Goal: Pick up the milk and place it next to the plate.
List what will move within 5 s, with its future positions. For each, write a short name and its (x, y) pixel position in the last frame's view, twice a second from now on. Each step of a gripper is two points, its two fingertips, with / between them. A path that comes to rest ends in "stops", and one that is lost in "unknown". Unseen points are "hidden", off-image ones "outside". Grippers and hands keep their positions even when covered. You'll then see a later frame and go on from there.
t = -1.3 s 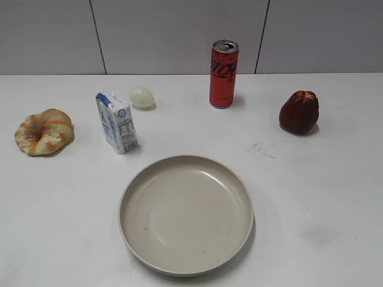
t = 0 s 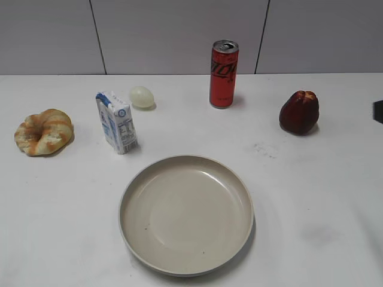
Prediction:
blue and white milk carton: (117, 122) (117, 122) (117, 122) (117, 122) (123, 118) (161, 94) (199, 70) (270, 100) (293, 151) (285, 166) (274, 171)
robot's right gripper: (379, 108)/outside (187, 91)/(216, 77) (96, 101)/(129, 85) (100, 115)/(129, 100) (108, 119)/(122, 112) (105, 109)/(118, 101) (167, 58)/(181, 52) (260, 91)/(274, 84) (281, 151)/(299, 149) (276, 159)/(293, 160) (258, 169)/(274, 168)

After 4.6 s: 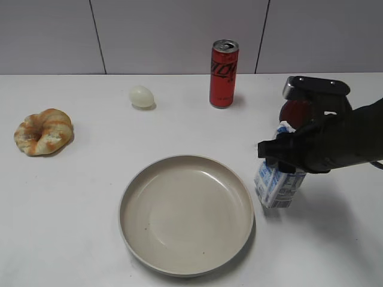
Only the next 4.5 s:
blue and white milk carton: (281, 166) (271, 173) (268, 176) stops
robot's right gripper: (270, 160)/(287, 161) (257, 168)/(274, 167) (257, 170)/(276, 168) (250, 162)/(284, 159) (299, 127)/(339, 111) outside outside outside stops

